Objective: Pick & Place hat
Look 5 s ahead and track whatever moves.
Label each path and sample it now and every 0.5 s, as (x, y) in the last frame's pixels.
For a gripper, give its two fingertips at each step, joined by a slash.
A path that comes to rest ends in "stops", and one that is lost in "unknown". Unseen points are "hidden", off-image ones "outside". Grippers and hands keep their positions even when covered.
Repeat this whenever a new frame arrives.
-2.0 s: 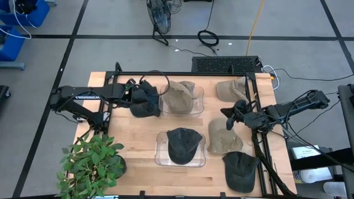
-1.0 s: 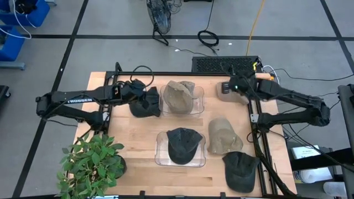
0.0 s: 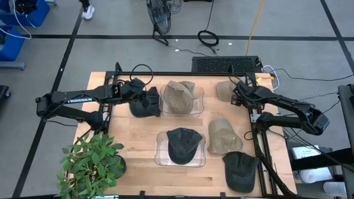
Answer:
tan baseball cap: (232, 91) (230, 88) (226, 87) (222, 86) (216, 78) (201, 74) (185, 87) (180, 95) stops
robot's right gripper: (240, 104)/(249, 105) (233, 97)/(240, 100) (232, 94)/(232, 94) (226, 91)/(227, 91) (220, 78)/(220, 78) (209, 72)/(209, 72) (188, 81)/(188, 81) (198, 95)/(198, 95) (189, 93)/(189, 93) (193, 98)/(193, 98) (192, 104)/(192, 104)

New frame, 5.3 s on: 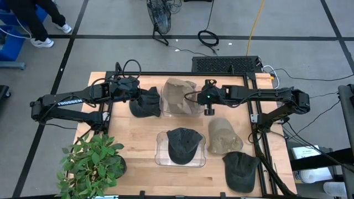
dark gray baseball cap: (145, 103) (145, 103) (145, 103) (145, 103) (145, 103) (145, 103) (145, 103) (145, 104) (143, 104) (144, 99) (159, 100)
robot's left gripper: (148, 91)/(148, 91) (148, 91)/(148, 91) (148, 90)/(148, 90) (148, 89)/(148, 90) (147, 86)/(150, 89) (151, 90)/(158, 97) (143, 91)/(148, 100) (147, 99)/(149, 105) (142, 101)/(142, 102) (142, 94)/(142, 94) (152, 97)/(152, 97)
robot's right gripper: (200, 97)/(200, 97) (195, 96)/(195, 96) (195, 97)/(196, 93) (205, 85)/(210, 78) (216, 88)/(221, 84) (217, 96)/(222, 93) (220, 96)/(225, 93) (220, 95)/(224, 92) (219, 96)/(223, 93) (219, 96)/(223, 93) (212, 109)/(214, 105)

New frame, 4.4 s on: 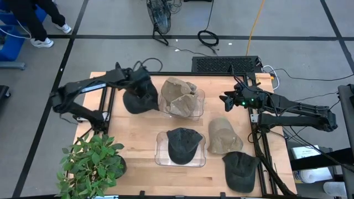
tan baseball cap: (180, 97) (184, 97) (187, 97) stops
dark gray baseball cap: (141, 98) (156, 100) (171, 100) (179, 98) (180, 98) (176, 97) (175, 97) (179, 97) (183, 97) (188, 104) (192, 118)
robot's left gripper: (143, 95)/(143, 95) (148, 96)/(148, 96) (169, 98)/(169, 98) (175, 96)/(175, 96) (175, 95)/(175, 95) (176, 98)/(176, 98) (175, 97)/(175, 97) (175, 96)/(175, 96) (180, 98)/(180, 98) (181, 102)/(185, 108) (165, 99)/(170, 108)
robot's right gripper: (219, 96)/(223, 93) (213, 105)/(216, 102) (211, 115)/(210, 109) (206, 115)/(205, 108) (199, 113)/(199, 103) (186, 106)/(188, 96) (185, 103)/(189, 95) (187, 103)/(187, 94) (186, 100)/(186, 99) (189, 105)/(189, 104) (199, 118)/(199, 118)

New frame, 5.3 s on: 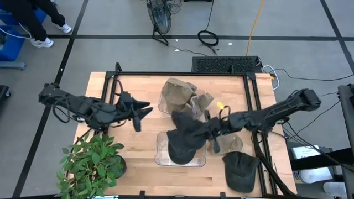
dark gray baseball cap: (189, 130) (183, 137) (179, 143) (181, 144) stops
robot's left gripper: (152, 103)/(154, 108) (147, 122)/(147, 122) (146, 126)/(146, 126) (145, 126)/(145, 126) (145, 124)/(145, 124) (145, 123)/(145, 124) (161, 123)/(161, 123) (177, 113)/(178, 115) (175, 105)/(177, 109) (179, 104)/(179, 109) (184, 107)/(184, 114)
robot's right gripper: (192, 135)/(192, 134) (183, 148)/(183, 148) (182, 147)/(182, 146) (185, 147)/(185, 142) (193, 145)/(194, 136) (203, 135)/(203, 130) (213, 128)/(213, 128) (221, 125)/(221, 125) (216, 127)/(216, 127) (203, 129)/(203, 129) (212, 128)/(212, 128)

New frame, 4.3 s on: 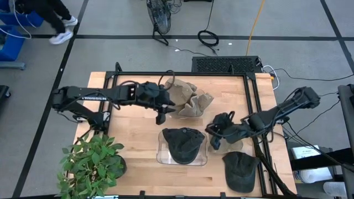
robot's left gripper: (176, 105)/(176, 110) (183, 107)/(183, 112) (187, 102)/(187, 113) (191, 102)/(191, 108) (185, 98)/(185, 99) (170, 88)/(170, 88) (166, 96)/(166, 96) (164, 90)/(167, 97) (161, 83)/(165, 91) (163, 89)/(166, 97) (163, 91)/(166, 99)
robot's right gripper: (205, 130)/(205, 130) (209, 127)/(209, 127) (215, 129)/(215, 129) (216, 128)/(216, 128) (217, 127)/(217, 127) (215, 128)/(215, 128) (215, 129)/(215, 129) (218, 130)/(218, 130) (221, 133)/(221, 133) (233, 156)/(233, 156) (230, 165)/(230, 165)

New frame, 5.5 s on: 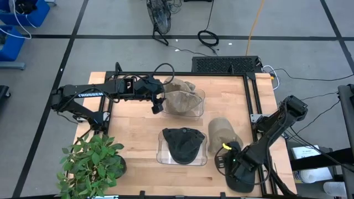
tan baseball cap: (224, 137) (224, 137) (222, 130) (222, 130) (222, 130) (222, 124) (222, 117) (220, 111) (225, 113) (217, 91) (196, 78)
robot's right gripper: (226, 161)/(228, 161) (221, 155)/(229, 154) (218, 145)/(226, 144) (214, 146)/(220, 146) (213, 147)/(219, 147) (213, 136)/(220, 135) (224, 118)/(230, 118) (217, 118)/(218, 118) (224, 107)/(224, 107) (222, 85)/(222, 85) (202, 67)/(202, 67)

